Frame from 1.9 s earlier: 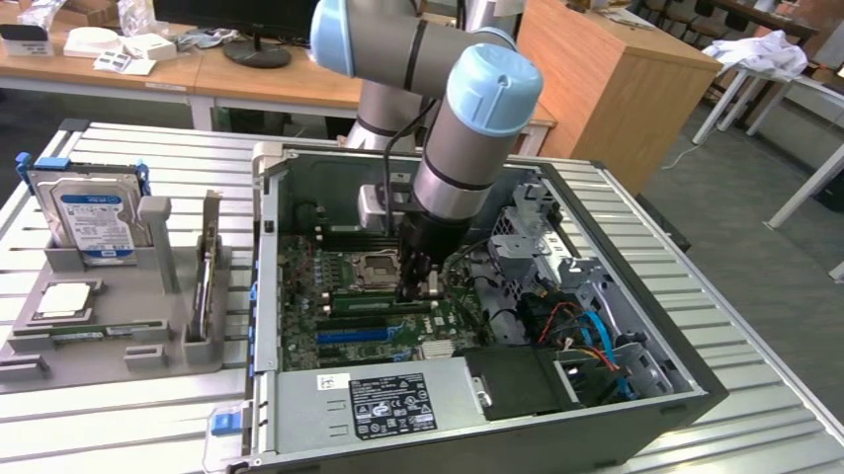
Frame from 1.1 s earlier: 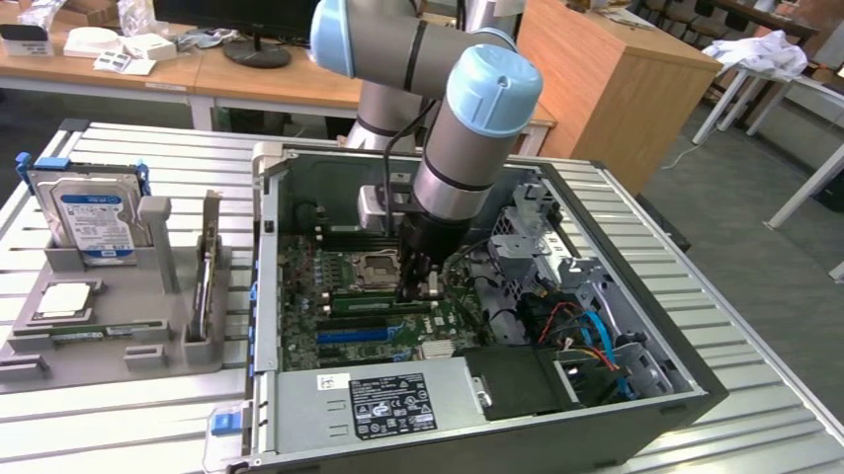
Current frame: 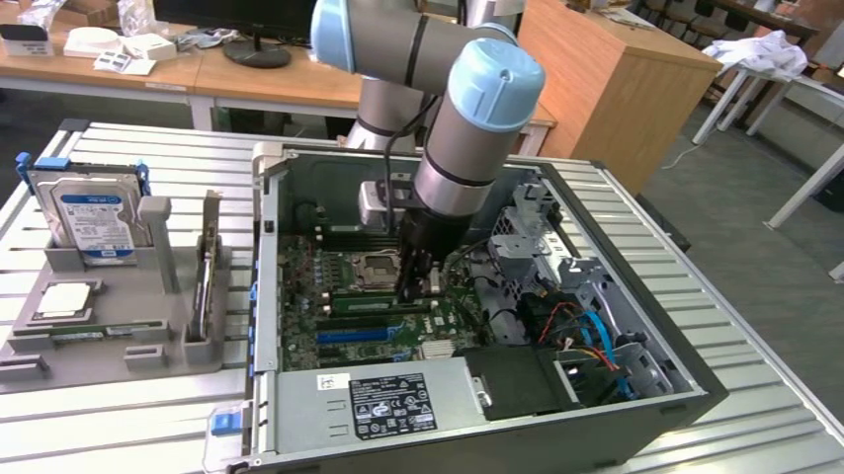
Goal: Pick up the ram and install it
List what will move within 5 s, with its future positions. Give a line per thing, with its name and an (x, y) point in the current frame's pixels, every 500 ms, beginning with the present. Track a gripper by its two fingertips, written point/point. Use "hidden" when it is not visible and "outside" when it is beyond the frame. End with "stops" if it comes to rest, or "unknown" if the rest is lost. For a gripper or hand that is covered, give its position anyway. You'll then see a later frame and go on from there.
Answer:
gripper: (401, 294)/(403, 304) (404, 284)/(406, 294) (407, 274)/(410, 283) (411, 262)/(413, 272) (415, 249)/(417, 259) (419, 235)/(421, 245) (422, 224)/(425, 233) stops

